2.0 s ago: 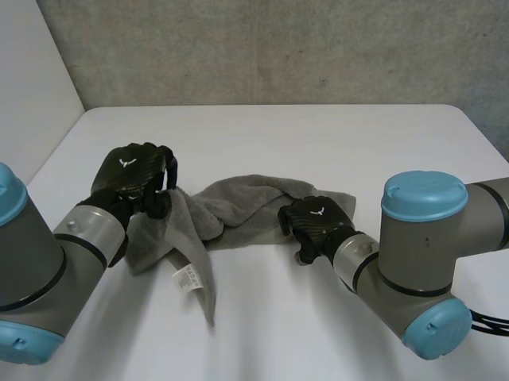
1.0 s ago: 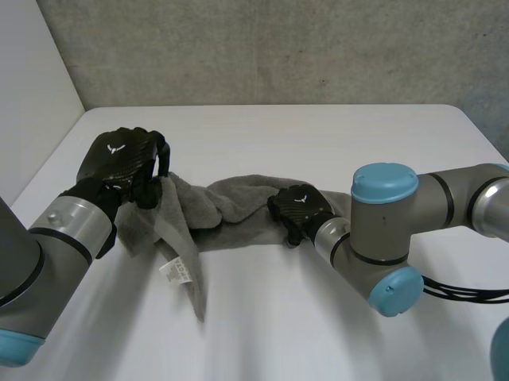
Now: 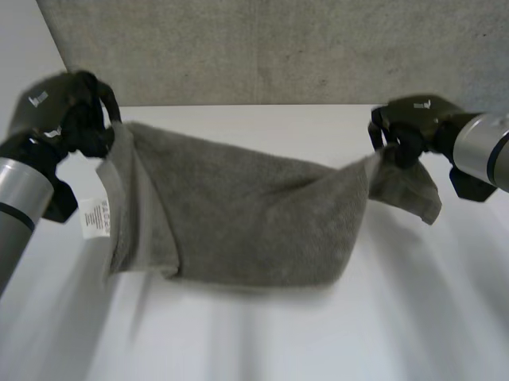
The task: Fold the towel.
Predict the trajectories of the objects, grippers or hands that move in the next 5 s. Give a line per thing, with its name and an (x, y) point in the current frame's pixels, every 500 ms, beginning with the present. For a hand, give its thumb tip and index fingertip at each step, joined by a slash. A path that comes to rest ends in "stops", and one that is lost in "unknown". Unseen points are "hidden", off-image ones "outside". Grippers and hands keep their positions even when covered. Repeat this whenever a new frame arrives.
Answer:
gray towel: (251, 213) (260, 227) (269, 242) (276, 254) (279, 255) (279, 256) (279, 253) (280, 247) (282, 241) (274, 233) (264, 225)
left black-gloved robot hand: (102, 151)/(115, 127) (119, 166)/(130, 141) (135, 181)/(145, 155) (148, 202)/(160, 166) (144, 243)/(176, 165) (156, 308)/(202, 232) (167, 304)/(207, 252) (169, 268)/(201, 226) (169, 230)/(193, 192) (158, 222)/(179, 186) (145, 221)/(164, 187)
right black-gloved robot hand: (400, 161)/(379, 148) (393, 173)/(371, 161) (385, 186)/(364, 174) (381, 204)/(358, 186) (391, 246)/(357, 192) (371, 294)/(334, 239) (371, 282)/(341, 239) (355, 286)/(328, 243) (334, 299)/(307, 253) (336, 283)/(307, 242) (343, 260)/(312, 225)

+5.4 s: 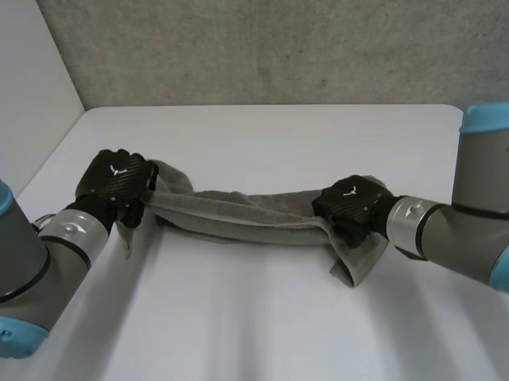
gray towel: (256, 218) (259, 223) (259, 224) (262, 220) (269, 207) (271, 184) (256, 173) (248, 191) (241, 206) stops
left black-gloved robot hand: (134, 221)/(152, 187) (134, 212)/(150, 178) (138, 216)/(156, 182) (138, 214)/(154, 179) (129, 180)/(146, 146) (121, 133)/(137, 103) (119, 146)/(138, 111) (122, 207)/(147, 162) (118, 255)/(151, 200) (107, 287)/(138, 227) (100, 265)/(124, 225)
right black-gloved robot hand: (348, 241)/(317, 212) (360, 272)/(326, 214) (355, 279)/(328, 223) (387, 263)/(371, 228) (412, 191)/(390, 158) (434, 110)/(407, 76) (421, 125)/(395, 89) (412, 195)/(384, 158) (405, 251)/(374, 214) (402, 257)/(370, 219) (401, 258)/(370, 221)

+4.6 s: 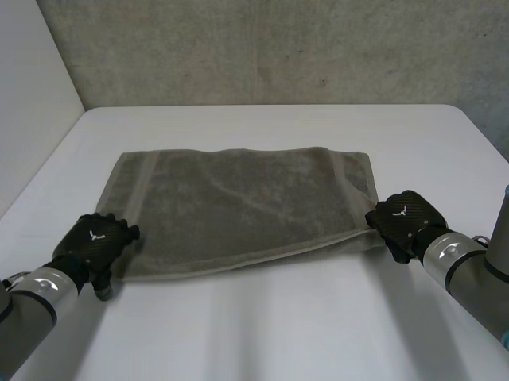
gray towel: (241, 208) (243, 205) (253, 196) (258, 203) (258, 226) (256, 224) (256, 224) (256, 224) (285, 226) (314, 228) (290, 232)
left black-gloved robot hand: (105, 295)/(136, 234) (99, 257)/(121, 222) (66, 227)/(88, 179) (46, 205)/(68, 160) (94, 211)/(109, 175) (118, 215)/(131, 150) (128, 224)/(139, 151) (138, 233)/(147, 152) (130, 199)/(132, 110) (122, 164)/(118, 68) (178, 191)/(186, 99)
right black-gloved robot hand: (401, 258)/(369, 221) (402, 258)/(371, 221) (435, 225)/(400, 183) (464, 190)/(425, 146) (414, 196)/(386, 166) (387, 196)/(366, 162) (398, 222)/(381, 195) (409, 248)/(397, 228) (368, 204)/(348, 177) (328, 160)/(300, 125) (282, 251)/(246, 209)

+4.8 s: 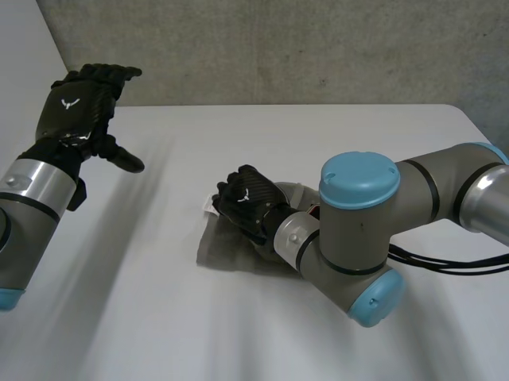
gray towel: (290, 232) (290, 233) (290, 233) (289, 233) (288, 233) (288, 233) (288, 234) (289, 236) (300, 240) (304, 240) (303, 237)
left black-gloved robot hand: (142, 168)/(141, 72) (231, 226)/(254, 140) (275, 251)/(306, 175) (244, 249)/(262, 190) (229, 254)/(242, 200) (248, 249)/(263, 186) (242, 247)/(251, 183) (221, 248)/(221, 186) (250, 242)/(259, 175) (246, 224)/(254, 159) (229, 219)/(233, 150)
right black-gloved robot hand: (251, 239)/(216, 205) (327, 269)/(291, 215) (371, 287)/(336, 225) (370, 285)/(338, 234) (371, 281)/(345, 239) (371, 280)/(347, 240) (374, 278)/(350, 240) (382, 272)/(357, 237) (389, 278)/(359, 242) (392, 280)/(360, 243) (391, 257)/(359, 220)

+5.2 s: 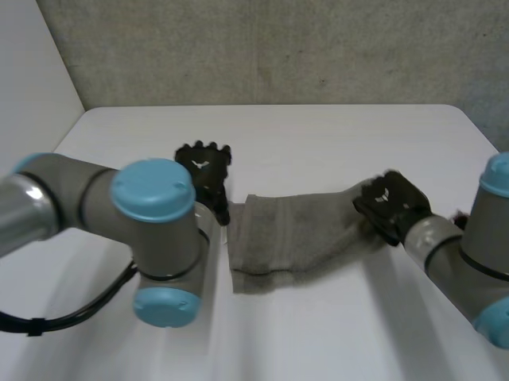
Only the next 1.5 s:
gray towel: (302, 236) (292, 238) (281, 241) (273, 243)
left black-gloved robot hand: (224, 222)/(227, 149) (229, 237)/(236, 165) (234, 252)/(244, 180) (238, 264)/(251, 193)
right black-gloved robot hand: (391, 241)/(357, 206) (360, 249)/(331, 206) (330, 256)/(304, 207) (305, 262)/(283, 207)

